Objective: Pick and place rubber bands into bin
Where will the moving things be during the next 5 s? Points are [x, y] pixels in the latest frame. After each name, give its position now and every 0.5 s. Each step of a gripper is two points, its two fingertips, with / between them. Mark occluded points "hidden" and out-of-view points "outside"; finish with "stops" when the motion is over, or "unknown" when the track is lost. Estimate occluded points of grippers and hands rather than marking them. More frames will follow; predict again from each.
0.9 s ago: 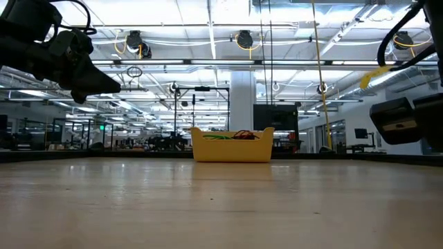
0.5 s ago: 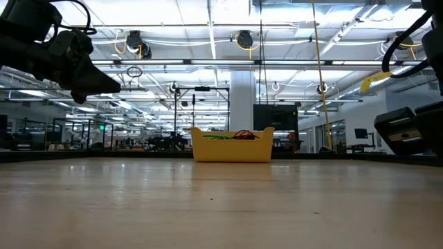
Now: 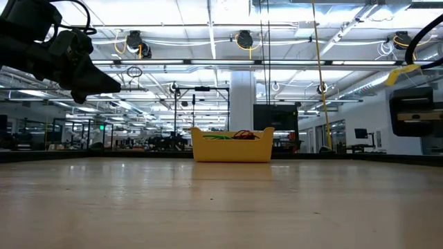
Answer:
orange rubber band: hidden hidden hidden [356, 85] [280, 50] [261, 59] [243, 67] [238, 85] [242, 111] [244, 133] [244, 135]
robot's left gripper: [121, 90]/[120, 87] [121, 90]/[120, 87] [120, 90]/[120, 87] [121, 87]/[120, 84] [117, 66]/[116, 63] [115, 73]/[114, 71] [116, 70]/[115, 67] [119, 81]/[119, 79] stops
robot's right gripper: outside outside outside [342, 79]/[342, 79] [278, 50]/[278, 50] [246, 38]/[246, 38] [240, 61]/[240, 61] [243, 70]/[243, 70] [241, 107]/[241, 107] [248, 122]/[249, 122] [244, 116]/[248, 117]

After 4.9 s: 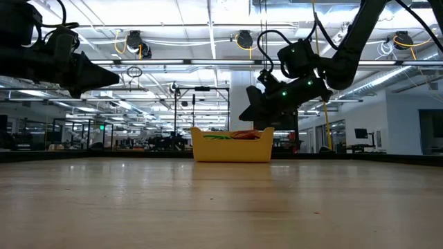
robot's right gripper: [245, 116]/[247, 116] [257, 81]/[261, 85] [301, 64]/[304, 69] [315, 64]/[317, 70] [321, 66]/[322, 72] [325, 74]/[326, 80] [329, 79]/[331, 85] [332, 88]/[334, 94] stops

